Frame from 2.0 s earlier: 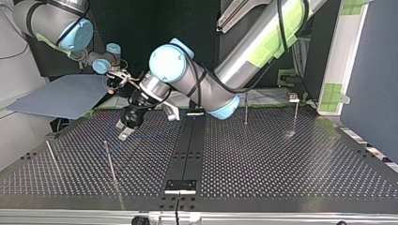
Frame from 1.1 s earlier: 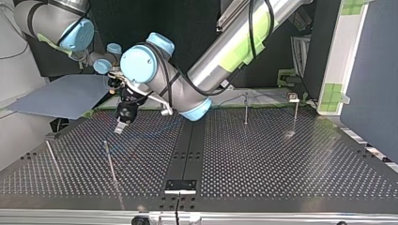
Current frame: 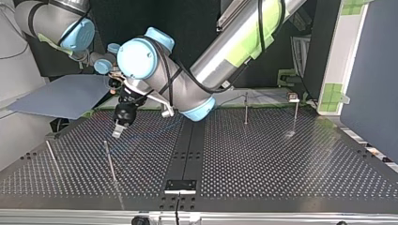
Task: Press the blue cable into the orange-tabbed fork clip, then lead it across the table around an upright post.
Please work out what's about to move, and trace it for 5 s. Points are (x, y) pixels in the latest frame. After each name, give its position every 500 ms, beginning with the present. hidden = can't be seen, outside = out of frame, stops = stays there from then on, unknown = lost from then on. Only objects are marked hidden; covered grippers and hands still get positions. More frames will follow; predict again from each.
robot's left gripper: (118, 131) (127, 129) (132, 130) (129, 130) (131, 128) (131, 136) (135, 143) (151, 151) (166, 150) (177, 141) (194, 131)

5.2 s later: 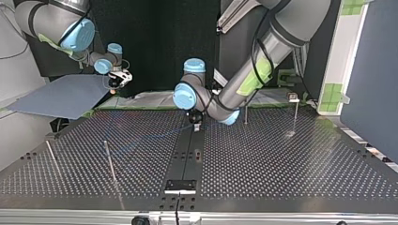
robot's left gripper: (196, 126) (200, 121) (204, 114) (198, 97) (205, 100) (212, 110) (218, 118) (220, 116) (224, 114) (223, 105) (226, 94)

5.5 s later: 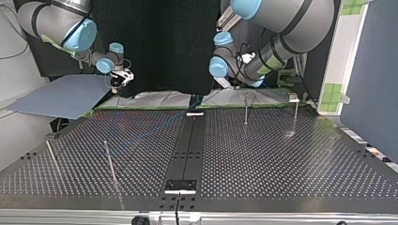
robot's left gripper: (238, 88) (248, 88) (254, 89) (260, 93) (265, 96) (264, 100) (263, 98) (263, 98) (263, 98) (267, 103) (267, 104)

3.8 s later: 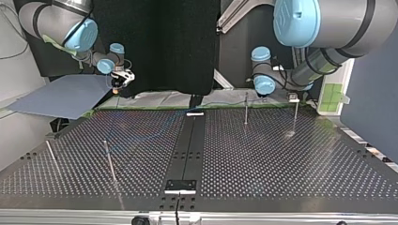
blue cable: (165, 126) (164, 125) (164, 125) (163, 124) (159, 121) stops
robot's left gripper: (264, 98) (265, 101) (267, 103) (268, 104) (265, 98) (259, 89) (251, 92) (248, 88) (245, 89) (245, 89) (248, 87)

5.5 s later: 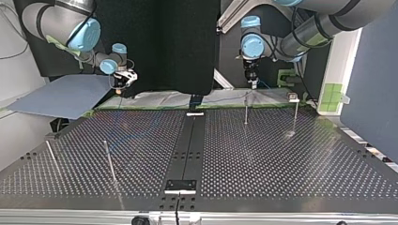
robot's left gripper: (253, 85) (246, 77) (239, 63) (238, 47) (223, 51) (209, 52) (215, 51) stops

